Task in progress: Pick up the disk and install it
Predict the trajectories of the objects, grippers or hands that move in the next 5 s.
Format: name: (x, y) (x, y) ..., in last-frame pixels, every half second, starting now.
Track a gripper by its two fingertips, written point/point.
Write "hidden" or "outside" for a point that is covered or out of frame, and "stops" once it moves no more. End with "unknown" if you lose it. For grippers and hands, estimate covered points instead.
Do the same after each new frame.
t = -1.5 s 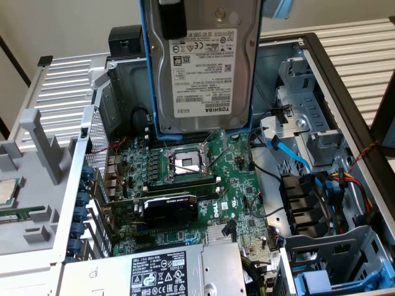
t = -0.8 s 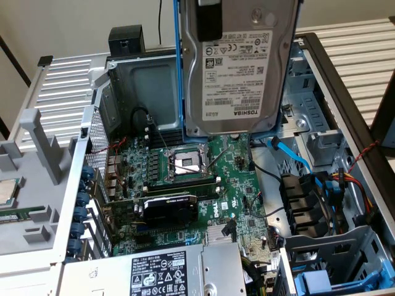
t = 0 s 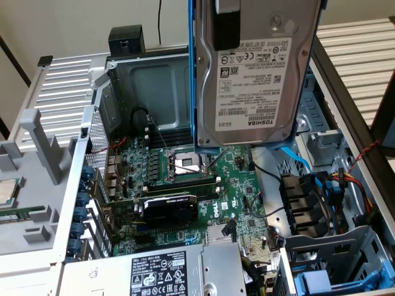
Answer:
hard disk in blue caddy: (254, 62) (266, 64) (278, 66) (288, 70) (298, 73) (308, 77) (318, 81) (327, 80) (337, 83) (347, 99) (366, 104)
black two-finger gripper: (227, 49)/(225, 40) (239, 51)/(236, 42) (252, 54)/(248, 44) (263, 58)/(258, 48) (274, 63)/(269, 52) (286, 67)/(279, 56) (297, 72)/(290, 60) (306, 72)/(299, 61) (317, 75)/(309, 64) (327, 90)/(318, 78) (349, 97)/(338, 85)

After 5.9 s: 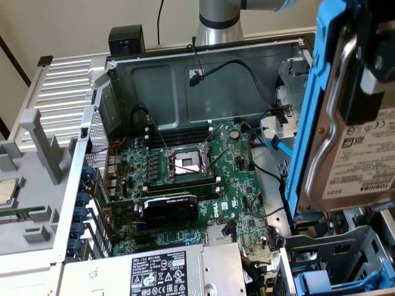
hard disk in blue caddy: (374, 127) (373, 141) (373, 155) (372, 168) (371, 180) (370, 189) (369, 195) (367, 194) (364, 192) (362, 191) (361, 192)
black two-finger gripper: (360, 123)/(349, 110) (362, 140)/(351, 126) (364, 157)/(353, 142) (366, 173)/(355, 158) (366, 185)/(354, 170) (365, 195)/(354, 180) (365, 201)/(354, 186) (362, 200)/(351, 185) (359, 198)/(348, 183) (357, 197)/(346, 182) (355, 199)/(344, 184)

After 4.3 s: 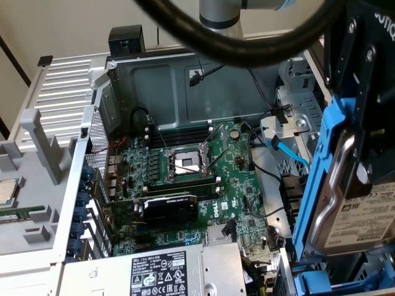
hard disk in blue caddy: (363, 191) (362, 192) (360, 192) (359, 191) (358, 192) (356, 193) (355, 194) (354, 195) stops
black two-finger gripper: (357, 197)/(346, 181) (356, 198)/(345, 183) (354, 198)/(343, 183) (352, 197)/(342, 181) (351, 198)/(341, 183) (350, 199)/(340, 184) (349, 200)/(339, 185) (348, 202)/(338, 186) stops

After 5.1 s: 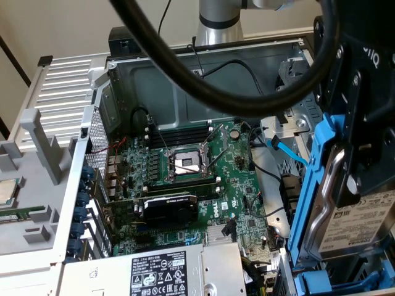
hard disk in blue caddy: (354, 198) (353, 199) (353, 200) (352, 200) (352, 201) (351, 202) (350, 203) (349, 204) (348, 205) stops
black two-finger gripper: (347, 205)/(337, 189) (347, 206)/(337, 191) (347, 207)/(336, 192) (346, 208)/(336, 192) (345, 209)/(335, 193) (345, 210)/(335, 194) (344, 211)/(334, 195) (343, 212)/(333, 197) (342, 213)/(332, 198) (341, 214)/(332, 199) (340, 216)/(331, 201)

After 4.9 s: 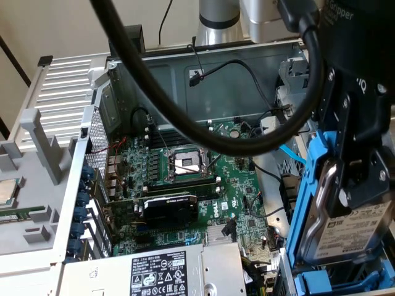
hard disk in blue caddy: (347, 207) (346, 208) (340, 231) (330, 266) stops
black two-finger gripper: (341, 216)/(331, 200) (339, 218)/(330, 203) (340, 221)/(326, 194) (341, 225)/(321, 178) (342, 225)/(322, 178) (343, 225)/(323, 178) (350, 225)/(329, 177) (357, 224)/(336, 176) (364, 224)/(342, 174) (371, 219)/(349, 170) (378, 212)/(356, 164)

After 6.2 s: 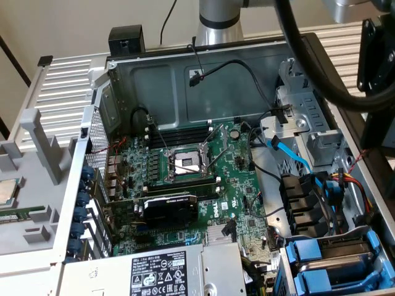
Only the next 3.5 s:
black two-finger gripper: (394, 195)/(372, 148) (394, 198)/(371, 151) (390, 196)/(367, 150) (379, 188)/(360, 142) (370, 189)/(354, 145) (361, 193)/(347, 149) (353, 197)/(341, 154) (349, 204)/(338, 160)

